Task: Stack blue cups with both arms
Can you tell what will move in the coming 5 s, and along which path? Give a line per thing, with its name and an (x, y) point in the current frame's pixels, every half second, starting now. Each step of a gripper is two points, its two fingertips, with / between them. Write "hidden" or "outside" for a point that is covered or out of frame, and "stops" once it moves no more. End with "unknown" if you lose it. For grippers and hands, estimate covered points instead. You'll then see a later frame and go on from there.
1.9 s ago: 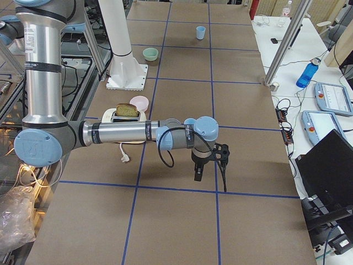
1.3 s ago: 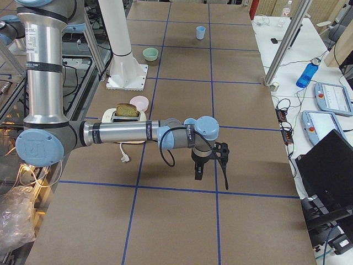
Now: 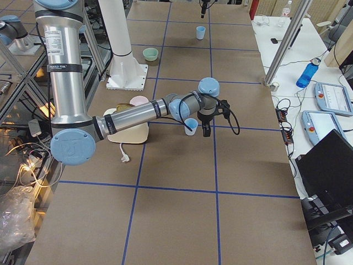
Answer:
light blue cup: (201, 33) (201, 33) (201, 33) (201, 33) (200, 33) (204, 33) (208, 33) (205, 42) (200, 50) (197, 56) (194, 62)
left gripper: (207, 136)/(206, 132) (202, 136)/(201, 131) (198, 136)/(196, 130) (196, 135)/(194, 129) (195, 134)/(194, 127) (196, 134)/(193, 127) (196, 134)/(192, 126) (196, 135)/(192, 127) (196, 135)/(193, 127) (195, 133)/(193, 128) (197, 128)/(194, 126)
right gripper: (202, 18)/(203, 16) (202, 24)/(202, 21) (201, 29)/(202, 26) (201, 30)/(202, 28) (200, 30)/(201, 28) (204, 30)/(205, 28) (207, 29)/(208, 28) (204, 38)/(205, 36) (200, 46)/(201, 45) (196, 52)/(197, 50) (193, 58)/(195, 56)

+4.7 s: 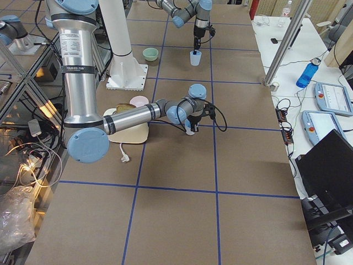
light blue cup: (190, 126) (193, 120) (196, 113) (200, 101) (202, 88) (198, 76) (195, 70) (193, 67) stops
light blue cup: (195, 58) (193, 64) (191, 69) hidden hidden (190, 75) stops
left gripper: (195, 131)/(192, 129) (198, 126)/(195, 123) (201, 118)/(199, 116) (205, 104)/(203, 103) (207, 91)/(204, 90) (202, 79)/(200, 78) (198, 72)/(197, 70) (196, 69)/(194, 67) stops
right gripper: (195, 54)/(196, 52) (192, 60)/(194, 58) (191, 64)/(192, 62) (190, 64)/(192, 61) (192, 59)/(194, 57) (200, 44)/(201, 42) (204, 36)/(205, 34) (205, 33)/(206, 31) stops

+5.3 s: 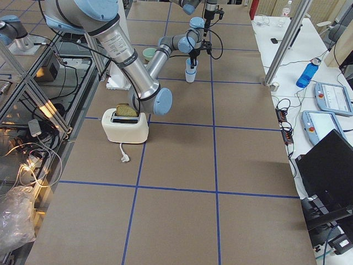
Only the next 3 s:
left gripper: (194, 68)/(192, 66) (197, 69)/(197, 67) (200, 71)/(202, 68) (207, 80)/(208, 77) (213, 98)/(215, 95) (219, 120)/(221, 117) (225, 141)/(227, 139)
right gripper: (205, 33)/(206, 31) (207, 30)/(208, 28) (209, 27)/(210, 25) (210, 23)/(211, 21) outside outside outside

